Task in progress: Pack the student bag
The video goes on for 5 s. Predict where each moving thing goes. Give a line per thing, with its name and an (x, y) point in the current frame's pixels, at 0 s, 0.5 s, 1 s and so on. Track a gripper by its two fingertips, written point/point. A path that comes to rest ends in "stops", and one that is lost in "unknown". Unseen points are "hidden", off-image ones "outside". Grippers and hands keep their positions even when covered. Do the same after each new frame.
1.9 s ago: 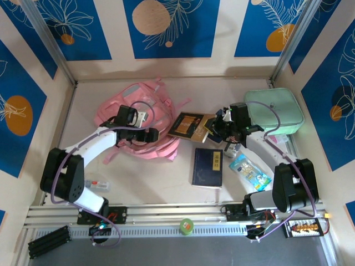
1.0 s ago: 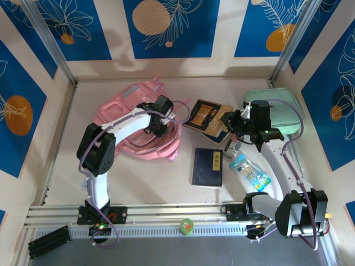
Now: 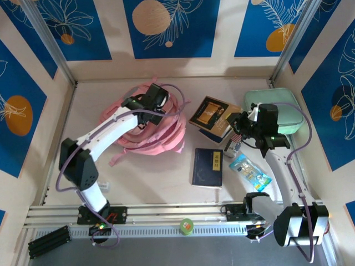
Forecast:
pink backpack: (144, 118) (149, 123) (153, 122) (152, 122) (150, 121) (145, 120) (137, 119) (129, 119) stops
brown and black book: (215, 117) (197, 121) (172, 124) hidden hidden hidden hidden hidden hidden hidden hidden
navy book with yellow label: (207, 168) (207, 168) (207, 168) (207, 168) (207, 168) (207, 168) (207, 168) (207, 168) (203, 166) (200, 165) (198, 165)
robot's left gripper: (153, 112)/(154, 112) (149, 103)/(150, 104) (149, 97)/(149, 98) (149, 98)/(150, 98) (150, 100)/(151, 100) (149, 104)/(149, 104) (137, 120)/(143, 122) (148, 127)/(166, 129) (162, 137)/(177, 136) (176, 156)/(189, 154) (180, 159)/(191, 157)
robot's right gripper: (227, 118)/(228, 120) (210, 122)/(211, 123) (185, 121)/(186, 123) (165, 110)/(166, 111) (156, 109)/(158, 112) (168, 116)/(173, 124) (196, 125)/(206, 133) (202, 148)/(214, 155) (194, 151)/(204, 159) (206, 147)/(216, 152) (210, 159)/(215, 161)

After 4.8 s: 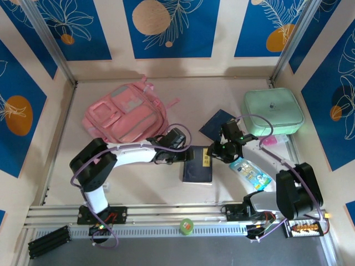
navy book with yellow label: (198, 165) (198, 165) (199, 164) (199, 162) (199, 161) (193, 149) (181, 122) (171, 101) (167, 97) (166, 98) (179, 102)
robot's left gripper: (178, 158)/(191, 156) (182, 160)/(191, 159) (186, 159)/(191, 158) (194, 152)/(199, 151) (194, 156)/(198, 155) (189, 150)/(190, 149) (171, 117)/(172, 116) (164, 101)/(165, 100) (160, 98)/(160, 96) (158, 100)/(159, 99) (148, 116)/(159, 106)
robot's right gripper: (210, 154)/(217, 157) (211, 161)/(214, 162) (212, 162)/(214, 162) (215, 162)/(215, 162) (214, 162)/(214, 162) (211, 148)/(217, 151) (201, 121)/(207, 131) (185, 107)/(186, 121) (175, 101)/(175, 111) (181, 104)/(181, 106) (192, 108)/(192, 109)

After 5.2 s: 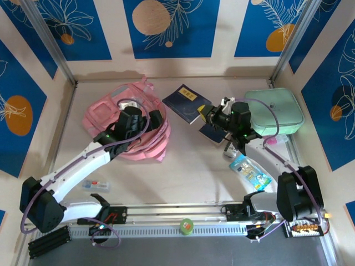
pink backpack: (128, 119) (128, 119) (128, 119) (128, 119) (137, 122) (144, 124) (144, 124) (145, 125) (145, 125) (142, 125) (138, 125)
navy book with yellow label: (187, 104) (189, 106) (192, 108) (194, 110) (189, 118) (181, 123) (165, 118) (148, 112) hidden hidden hidden
robot's left gripper: (139, 121)/(157, 114) (132, 124)/(150, 128) (140, 125)/(150, 130) (143, 125)/(144, 126) (138, 108)/(139, 109) (140, 104)/(141, 104) (141, 105)/(142, 106) (142, 105)/(143, 105) (141, 105)/(142, 105) (140, 113)/(140, 113) (129, 125)/(145, 125)
robot's right gripper: (199, 109)/(199, 110) (204, 113)/(204, 114) (204, 114)/(204, 115) (206, 115)/(207, 116) (209, 117)/(210, 117) (194, 129)/(195, 129) (175, 120)/(176, 121) (157, 117)/(158, 119) (153, 115)/(158, 123) (178, 113)/(183, 122) (198, 116)/(214, 125)

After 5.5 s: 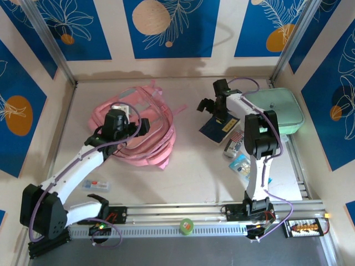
dark teal book with yellow label: (220, 126) (215, 131) (203, 158) (203, 157) (202, 157) (202, 157) (202, 157) (203, 157) (205, 156) (205, 154) (197, 139)
robot's left gripper: (126, 124)/(145, 122) (130, 123)/(149, 122) (142, 122)/(159, 120) (176, 133)/(188, 134) (186, 143)/(196, 145) (188, 149)/(196, 150) (190, 153)/(197, 153) (191, 154)/(198, 154) (197, 155)/(203, 155) (198, 156)/(201, 156) (192, 147)/(193, 147)
robot's right gripper: (201, 112)/(217, 120) (193, 123)/(209, 130) (182, 153)/(199, 157) (208, 147)/(219, 153) (216, 159)/(221, 161) (216, 160)/(219, 162) (216, 161)/(219, 162) (216, 160)/(218, 162) (217, 161)/(218, 161) (216, 160)/(217, 161) (211, 145)/(219, 149)

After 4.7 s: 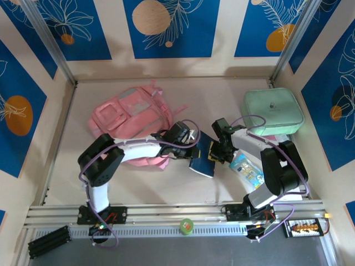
dark teal book with yellow label: (205, 154) (192, 130) (183, 113) (174, 97) (172, 92) (173, 93) (186, 96) (197, 107) (201, 111) (204, 110) (199, 115)
robot's left gripper: (198, 156)/(199, 156) (186, 134)/(187, 133) (174, 115)/(175, 114) (170, 104)/(170, 103) (171, 100)/(172, 99) (171, 101)/(172, 99) (149, 118)/(161, 109) (134, 128)/(152, 133) (143, 129)/(152, 137) (147, 131)/(153, 138) (149, 132)/(151, 134)
robot's right gripper: (216, 160)/(218, 161) (207, 135)/(218, 141) (197, 113)/(203, 123) (186, 108)/(189, 119) (181, 104)/(182, 111) (184, 102)/(184, 104) (195, 106)/(195, 107) (207, 115)/(207, 116) (210, 119)/(210, 120) (213, 118)/(214, 119) (214, 120)/(215, 121)

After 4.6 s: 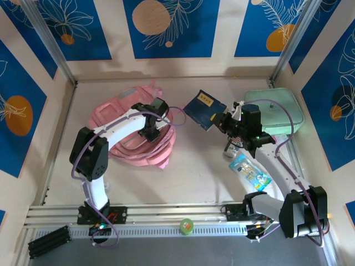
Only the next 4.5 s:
pink backpack: (135, 125) (140, 126) (145, 126) (149, 126) (152, 125) (156, 124) (157, 123) (158, 123) stops
dark teal book with yellow label: (205, 110) (198, 116) (191, 123) (182, 125) (169, 120) (158, 116) hidden hidden hidden hidden
robot's left gripper: (147, 132)/(153, 139) (150, 130)/(150, 131) (147, 108)/(147, 109) (152, 107)/(153, 107) (154, 106)/(154, 106) (157, 105)/(157, 105) (157, 104)/(158, 104) (159, 105)/(160, 105) (175, 106)/(181, 109) (137, 124)/(153, 121)
robot's right gripper: (213, 118)/(214, 119) (214, 120)/(215, 121) (211, 122)/(212, 123) (194, 136)/(195, 136) (177, 117)/(178, 117) (170, 123)/(170, 124) (161, 114)/(163, 117) (175, 113)/(180, 121) (200, 129)/(209, 137) (196, 133)/(210, 141)

